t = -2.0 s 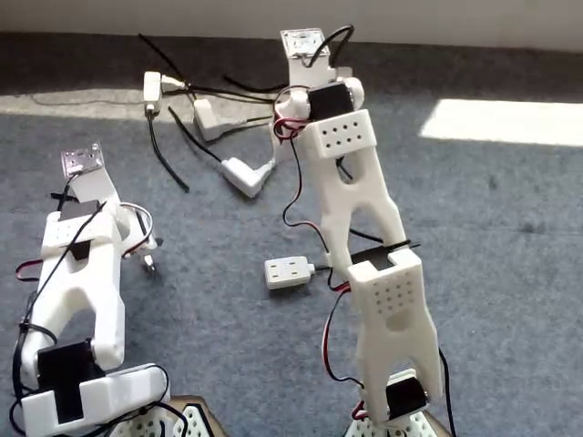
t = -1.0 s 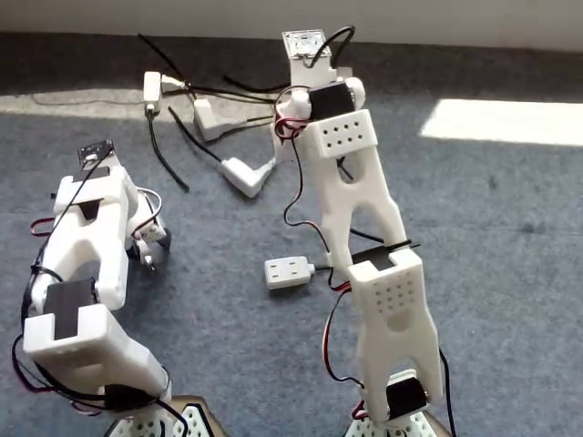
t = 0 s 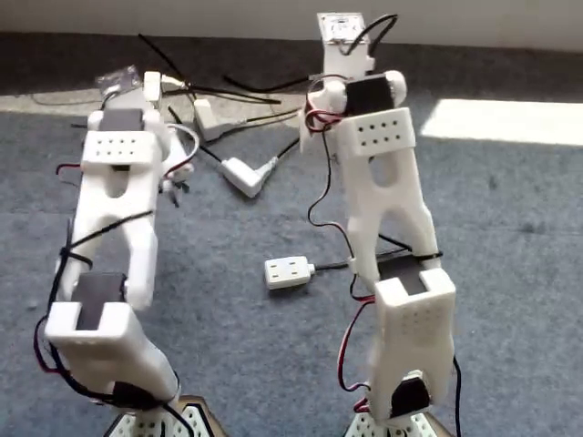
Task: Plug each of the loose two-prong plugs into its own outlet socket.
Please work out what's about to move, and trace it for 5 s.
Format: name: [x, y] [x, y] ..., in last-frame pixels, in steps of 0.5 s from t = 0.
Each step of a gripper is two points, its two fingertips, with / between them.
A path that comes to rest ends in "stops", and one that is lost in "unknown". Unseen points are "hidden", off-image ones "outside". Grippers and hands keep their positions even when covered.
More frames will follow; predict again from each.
white two-prong plug with black cord: [169, 188] hidden [255, 127] [254, 134] [252, 142] [258, 149] [260, 152] [265, 158] [270, 157] [267, 153] hidden
left gripper: [163, 188]/[177, 186] [264, 134]/[278, 136] [262, 126]/[275, 124] [257, 133]/[267, 128] [256, 141]/[264, 133] [263, 150]/[270, 142] [266, 151]/[272, 144] [273, 156]/[279, 149] [276, 159]/[284, 153] [267, 161]/[276, 158] [248, 206]/[261, 209]
right gripper: [339, 154]/[356, 151] [438, 126]/[453, 127] [449, 119]/[464, 121] [396, 144]/[411, 142] [333, 176]/[347, 169] [305, 175]/[320, 167] [316, 157]/[330, 150] [329, 147]/[342, 140] [345, 143]/[359, 137] [399, 152]/[413, 149] [401, 208]/[414, 206]

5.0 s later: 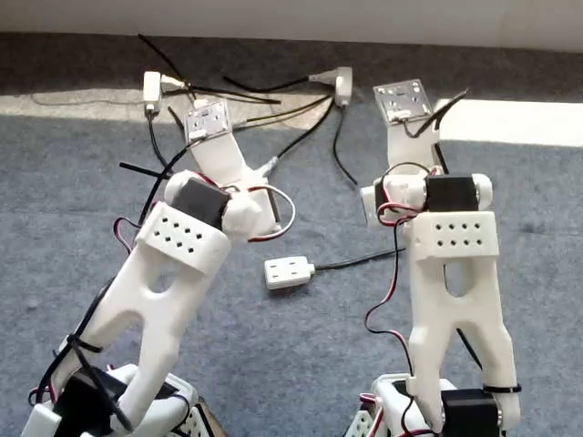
white outlet socket with black cord: [289, 272] [289, 272] [289, 272] [289, 272] [285, 275] [281, 278] [273, 277] [269, 278] stops
left gripper: [248, 206]/[261, 209] [255, 224]/[268, 227] [263, 242]/[276, 245] [271, 259]/[283, 262] [267, 264]/[280, 267] [263, 269]/[276, 272] [254, 269]/[267, 271] [239, 263]/[256, 266] [223, 257]/[244, 259] [148, 185]/[169, 178] [118, 215]/[135, 213]
right gripper: [401, 208]/[414, 206] [416, 212]/[429, 211] [431, 215]/[444, 215] [446, 219]/[459, 220] [446, 219]/[459, 220] [446, 219]/[459, 220] [446, 219]/[459, 220] [446, 219]/[459, 220] [446, 218]/[459, 218] [361, 238]/[377, 228] [278, 287]/[288, 257]

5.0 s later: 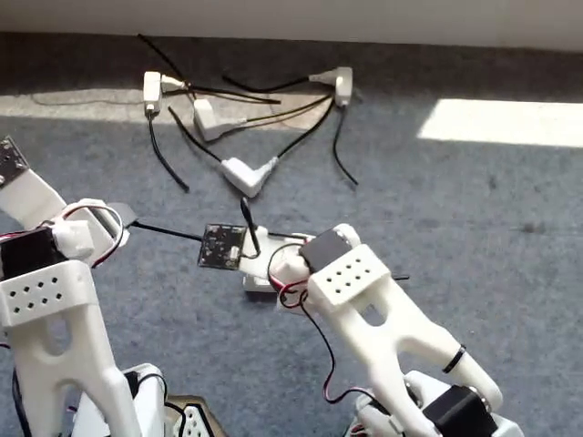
white outlet socket with black cord: [268, 279] [274, 300] [262, 265] hidden hidden hidden hidden hidden [367, 110] stops
left gripper: [118, 215]/[135, 213] [116, 210]/[131, 208] [85, 208]/[99, 206] [72, 212]/[85, 210] [82, 220]/[96, 218] [87, 223]/[100, 221] [88, 241]/[125, 242] [90, 258]/[151, 262] [91, 276]/[176, 282] [153, 282]/[185, 287] [181, 270]/[187, 272]
right gripper: [278, 287]/[288, 257] [271, 309]/[277, 283] [259, 275]/[267, 250] [261, 224]/[273, 202] [364, 142]/[383, 127] [359, 120]/[380, 107] [403, 104]/[428, 92] [446, 88]/[477, 76] [490, 72]/[526, 60] [535, 44]/[560, 21] [566, 85]/[576, 78]

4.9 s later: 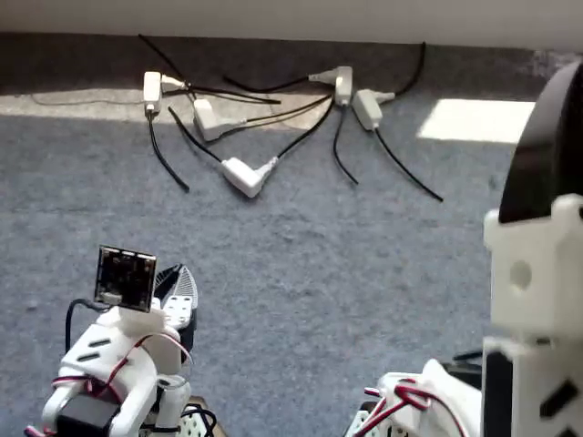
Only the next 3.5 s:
left gripper: [179, 264]/[185, 266] [189, 293]/[196, 295] [182, 298]/[190, 299] [176, 302]/[184, 303] [169, 307]/[178, 308] stops
right gripper: [571, 66]/[581, 59] [546, 165]/[557, 155] [501, 212]/[511, 206] [456, 260]/[465, 257] [411, 308]/[420, 308] [409, 309]/[418, 309] stops

